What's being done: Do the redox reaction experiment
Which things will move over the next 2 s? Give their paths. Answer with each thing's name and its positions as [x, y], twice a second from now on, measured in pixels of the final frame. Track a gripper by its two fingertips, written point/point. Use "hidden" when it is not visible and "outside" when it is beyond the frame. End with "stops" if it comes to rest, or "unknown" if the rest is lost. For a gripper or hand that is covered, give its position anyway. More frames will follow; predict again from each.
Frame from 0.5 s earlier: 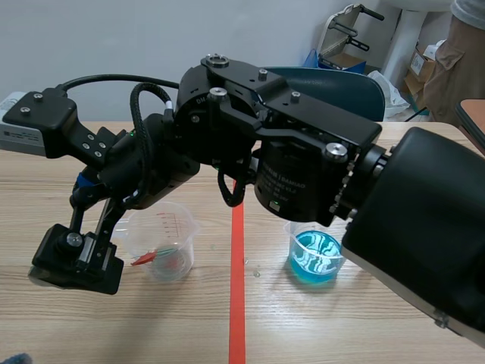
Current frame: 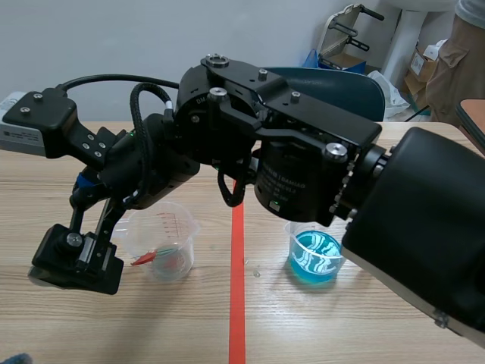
robot's left gripper: outside/[12, 352] outside/[12, 352] outside/[9, 345] outside outside/[34, 219]
robot's right gripper: [39, 270]/[77, 197] [38, 270]/[77, 197] [70, 218]/[115, 155] [176, 163]/[237, 102] [277, 188]/[350, 124]

